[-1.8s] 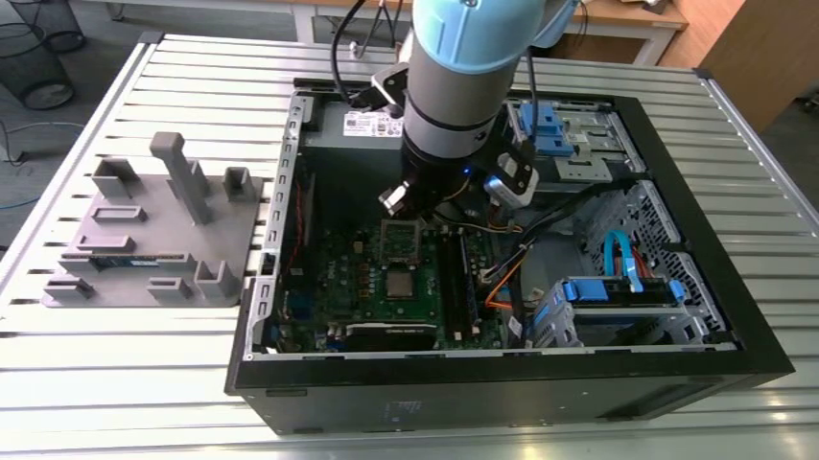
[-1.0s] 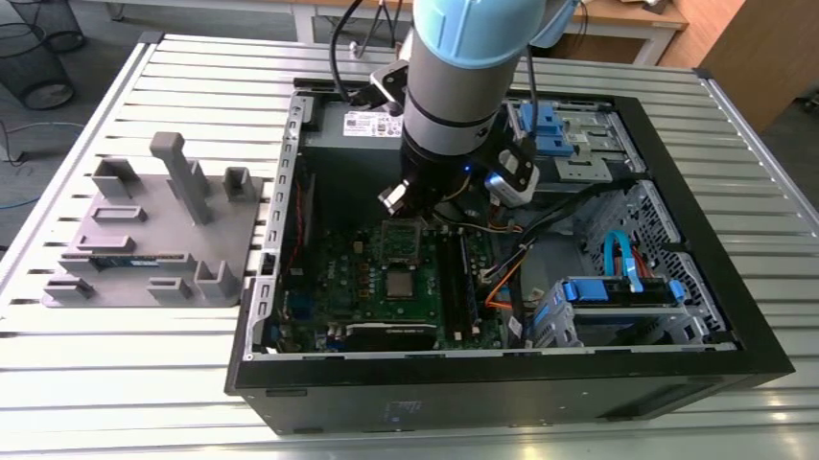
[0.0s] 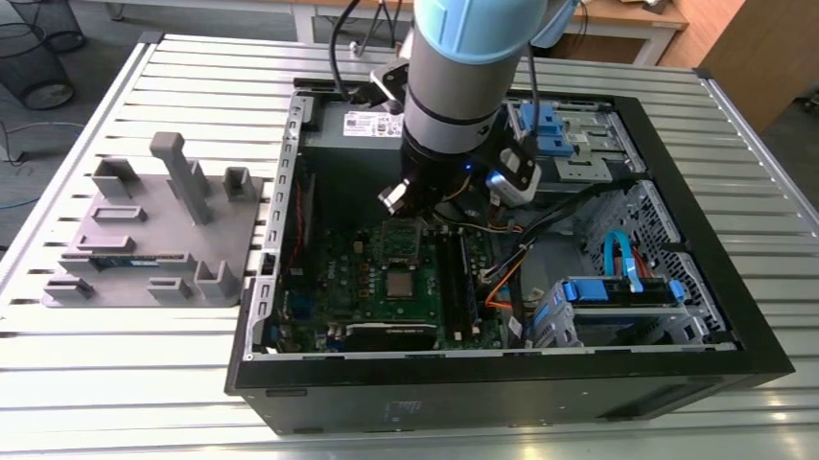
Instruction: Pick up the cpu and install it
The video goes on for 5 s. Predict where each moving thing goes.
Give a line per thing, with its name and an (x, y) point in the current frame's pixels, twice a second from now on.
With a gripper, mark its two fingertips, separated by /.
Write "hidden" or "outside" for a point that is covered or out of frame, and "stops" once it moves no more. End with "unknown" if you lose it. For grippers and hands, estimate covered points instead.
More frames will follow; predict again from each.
metal CPU socket load plate: (401, 240) (401, 240) (401, 240) (401, 240) (401, 240) (401, 240) (401, 240) (401, 241) (401, 244) (401, 247) (400, 266)
gripper: (426, 215)/(425, 215) (426, 214)/(426, 214) (426, 212)/(426, 213) (426, 212)/(426, 212) (426, 211)/(426, 211) (426, 213)/(426, 213) (427, 217)/(426, 217) (427, 222)/(426, 222) (427, 227)/(427, 227) (427, 233)/(426, 233) (427, 240)/(426, 241)

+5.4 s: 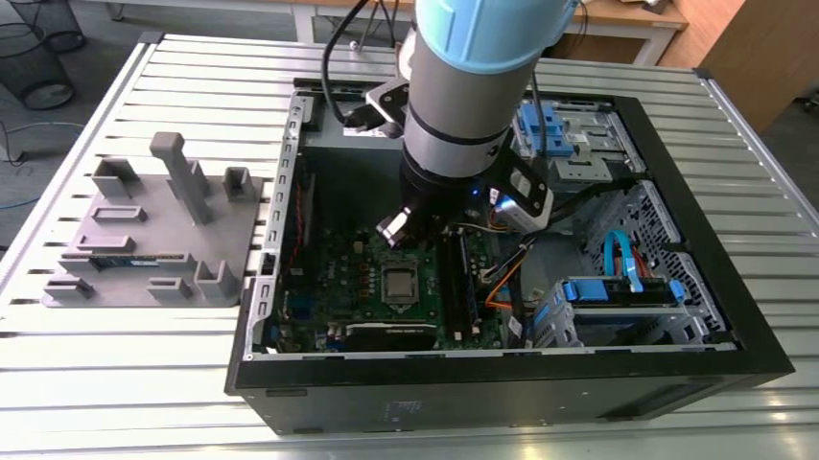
gripper: (427, 245)/(427, 246) (427, 247)/(427, 247) (427, 247)/(427, 247) (427, 247)/(427, 247) (427, 247)/(427, 247) (427, 246)/(427, 247) (428, 241)/(428, 242) (430, 234)/(429, 234) (430, 230)/(430, 231) stops

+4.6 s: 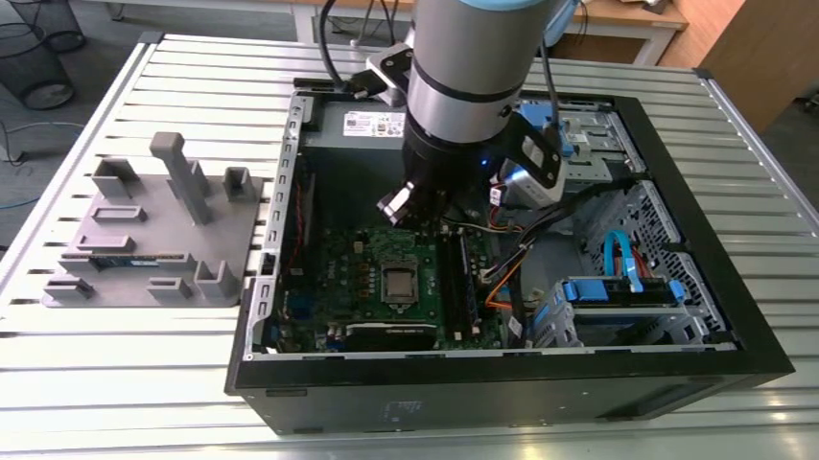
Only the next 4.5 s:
gripper: (430, 229)/(430, 229) (430, 224)/(429, 224) (430, 220)/(429, 220) (431, 216)/(431, 217) (432, 214)/(432, 214) (432, 214)/(431, 214) (431, 212)/(430, 212) (430, 215)/(430, 215) stops

